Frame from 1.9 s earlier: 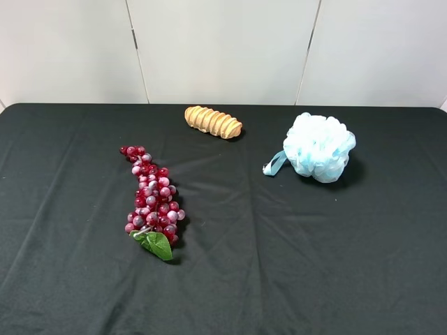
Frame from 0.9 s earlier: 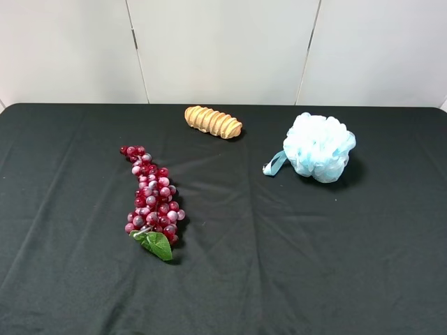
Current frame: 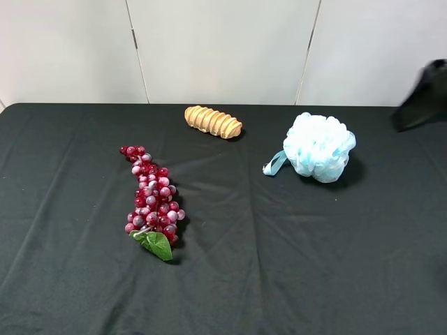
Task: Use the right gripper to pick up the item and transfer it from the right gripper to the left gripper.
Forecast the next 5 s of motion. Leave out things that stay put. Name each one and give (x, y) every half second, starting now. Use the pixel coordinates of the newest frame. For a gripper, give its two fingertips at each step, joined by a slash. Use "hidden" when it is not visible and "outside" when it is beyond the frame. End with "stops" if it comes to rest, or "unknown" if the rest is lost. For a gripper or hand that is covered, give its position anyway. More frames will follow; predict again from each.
light blue bath loofah: (318, 147) (319, 148) (319, 148) (319, 149) (318, 150) (320, 151) (332, 129) (321, 107) (240, 130) (183, 153) (173, 149)
right gripper: (396, 128)/(444, 117) (356, 133)/(402, 124) (315, 138)/(360, 131) (297, 150)/(339, 143) (296, 158)/(334, 148) (304, 156)/(321, 148) (316, 132)/(327, 126) (304, 116)/(315, 108) (229, 145)/(237, 133) (176, 175)/(185, 157) (164, 169)/(174, 152)

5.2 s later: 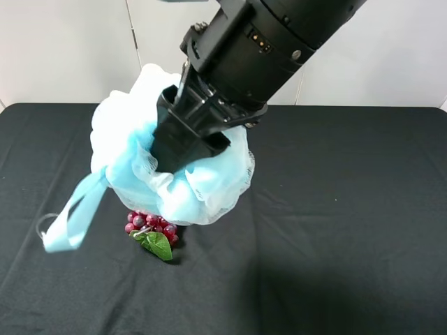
light blue bath loofah: (169, 147) (146, 89) (161, 80) (172, 73) (182, 67) (190, 65) (196, 62) (201, 55) (202, 50) stops
right gripper: (160, 167)/(170, 149) (136, 99)/(151, 86) (151, 84)/(165, 73) (158, 77)/(172, 66) (165, 69)/(179, 59) (166, 65)/(211, 52) (174, 64)/(242, 47) (187, 65)/(260, 44) (293, 122)/(349, 82) (395, 187)/(441, 122) outside
left gripper: outside outside (129, 149)/(98, 70) (151, 125)/(132, 73) (173, 100)/(165, 77) (181, 92)/(176, 79) (182, 90)/(177, 76) (183, 84)/(179, 70) (183, 80)/(179, 66) stops

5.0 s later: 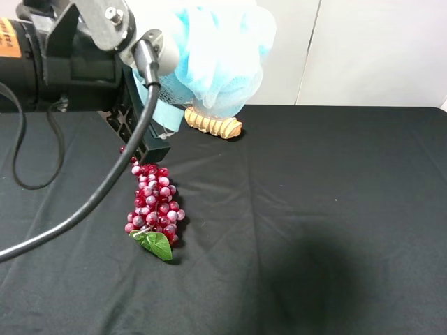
light blue bath loofah: (203, 50) (203, 50) (200, 54) (191, 83) (120, 73) (33, 95) (44, 154) (57, 181) (82, 182) stops
right gripper: outside (443, 299)/(446, 290) (444, 288)/(446, 281) outside outside outside outside outside outside outside outside
left gripper: (183, 80)/(179, 66) (183, 80)/(179, 66) (182, 84)/(178, 70) (172, 114)/(171, 101) (105, 113)/(107, 100) (29, 134)/(34, 123) (38, 186)/(45, 178) (37, 210)/(51, 204) (5, 207)/(65, 214) outside outside

